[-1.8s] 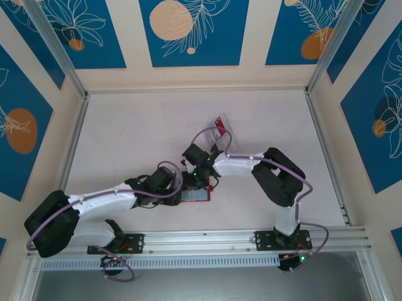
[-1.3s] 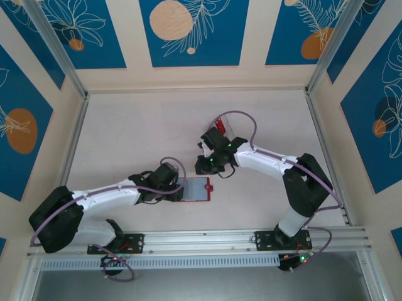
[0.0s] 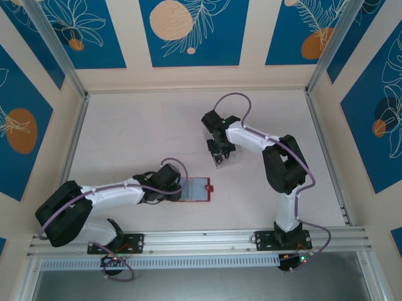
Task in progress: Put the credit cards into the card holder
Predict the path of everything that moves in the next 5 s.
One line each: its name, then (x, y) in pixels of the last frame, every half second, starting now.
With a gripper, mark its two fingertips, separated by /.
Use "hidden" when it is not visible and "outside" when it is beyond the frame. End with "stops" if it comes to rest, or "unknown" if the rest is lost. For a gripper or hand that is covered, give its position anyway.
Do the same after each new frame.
black credit card: (217, 154) (217, 153) (217, 153) (214, 151) (205, 165) (195, 180) (192, 179) (193, 181) (192, 183) (193, 187) (194, 190)
robot's right gripper: (218, 153)/(221, 152) (215, 154)/(218, 153) (215, 152)/(216, 152) (216, 145)/(216, 145) (204, 166)/(204, 166) (198, 179)/(198, 179) (195, 178)/(196, 178) (196, 181)/(196, 181) (196, 182)/(196, 182) (198, 187)/(198, 187) (199, 191)/(199, 191)

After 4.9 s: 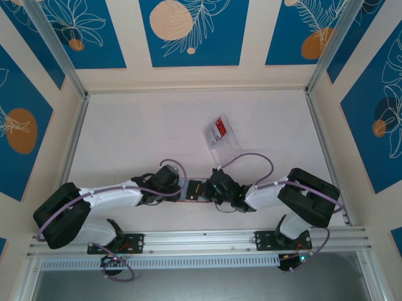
black credit card: (194, 190) (195, 191) (192, 191) (190, 190) (187, 190) (188, 189) (184, 189) stops
robot's right gripper: (198, 190)/(198, 190) (200, 192)/(200, 192) (197, 191)/(197, 192) (193, 190)/(194, 191) (192, 189)/(193, 189) (195, 188)/(195, 188) (190, 188)/(191, 188) (185, 189)/(185, 189) stops

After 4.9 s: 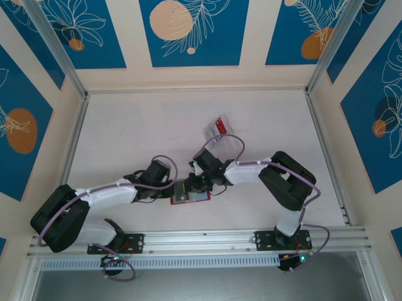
robot's right gripper: (185, 190)/(187, 191) (188, 187)/(191, 187) (189, 187)/(189, 187) (186, 190)/(187, 190) (192, 181)/(194, 181) (198, 182)/(202, 181) (197, 183)/(202, 181) (197, 184)/(199, 183) (198, 185)/(199, 185) (193, 187)/(193, 187) (184, 185)/(184, 185)

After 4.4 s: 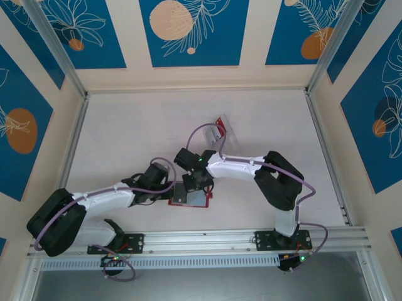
robot's left gripper: (171, 191)/(172, 191) (171, 191)/(172, 191) (169, 193)/(170, 193) (163, 195)/(167, 195) (159, 195)/(166, 194) (160, 196)/(169, 196) (165, 194)/(173, 194) (168, 193)/(173, 192) stops
robot's right gripper: (194, 187)/(194, 187) (185, 185)/(186, 185) (176, 183)/(180, 183) (170, 177)/(175, 176) (181, 183)/(181, 183) (177, 189)/(178, 189) (195, 163)/(197, 163) (217, 118)/(222, 118) (219, 123)/(223, 122) (221, 122)/(225, 121) (222, 121)/(226, 120)

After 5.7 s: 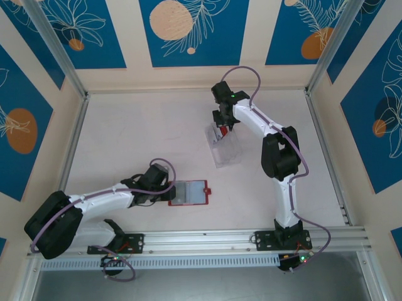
red credit card: (223, 128) (222, 128) (221, 127) (220, 127) (205, 159) (194, 178) (189, 182) (189, 183) (191, 187) (192, 192) (192, 195)
robot's right gripper: (222, 123)/(225, 122) (221, 124)/(223, 123) (220, 123)/(220, 123) (220, 114)/(221, 114) (205, 162)/(206, 162) (192, 176)/(192, 176) (193, 178)/(193, 178) (193, 179)/(193, 179) (196, 185)/(196, 185) (197, 190)/(198, 190) (199, 193)/(199, 193)

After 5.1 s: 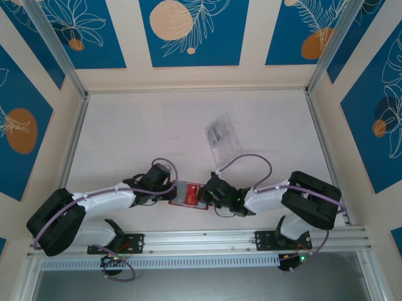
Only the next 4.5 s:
red credit card: (192, 195) (195, 198) (197, 198) (199, 196) (196, 194) (193, 193) (191, 193) (189, 191) (184, 191) (182, 191)
robot's right gripper: (199, 193)/(199, 193) (201, 196)/(202, 196) (202, 195)/(203, 195) (205, 191)/(205, 191) (200, 189)/(200, 189) (197, 190)/(197, 190) (195, 188)/(195, 189) (195, 189)/(196, 189) (189, 189)/(190, 189) (186, 187)/(188, 187)

